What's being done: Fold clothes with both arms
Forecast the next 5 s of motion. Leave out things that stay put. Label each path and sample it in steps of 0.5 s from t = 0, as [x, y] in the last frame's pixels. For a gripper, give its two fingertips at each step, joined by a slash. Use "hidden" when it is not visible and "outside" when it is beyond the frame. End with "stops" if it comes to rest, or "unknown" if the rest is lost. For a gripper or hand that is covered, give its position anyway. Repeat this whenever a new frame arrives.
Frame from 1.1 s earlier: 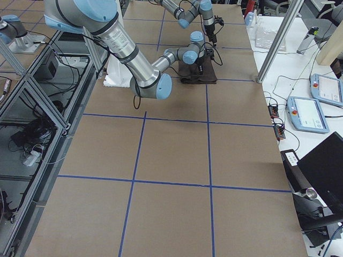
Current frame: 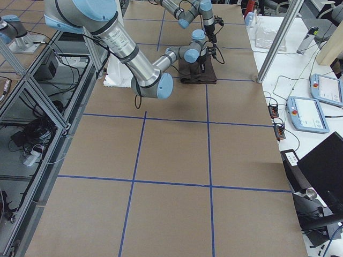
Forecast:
robot's left gripper: [210, 43]/[214, 47] [210, 43]/[214, 47] [210, 43]/[214, 47] [210, 43]/[214, 47] [210, 42]/[214, 47] [210, 42]/[214, 47] [210, 42]/[214, 47] [210, 42]/[214, 47] [211, 42]/[214, 47] [211, 42]/[215, 47] [218, 27]/[220, 32]
robot's right gripper: [204, 72]/[204, 72] [206, 73]/[206, 73] [204, 73]/[204, 75] [202, 74]/[202, 76] [201, 74]/[201, 77] [200, 74]/[200, 77] [200, 75]/[200, 75] [203, 74]/[203, 75] [211, 75]/[211, 75] [215, 75]/[216, 80] [225, 91]/[228, 101]

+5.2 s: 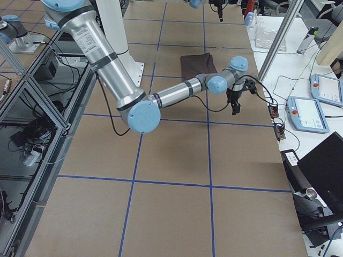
robot's left gripper: [221, 15]/[221, 21] outside outside outside outside stops
robot's right gripper: [229, 104]/[234, 116] [226, 139]/[233, 156] [208, 153]/[214, 171] [194, 162]/[198, 182] [192, 153]/[193, 173] [187, 161]/[187, 181] [186, 167]/[186, 187] [187, 167]/[187, 187] [186, 170]/[187, 190] stops

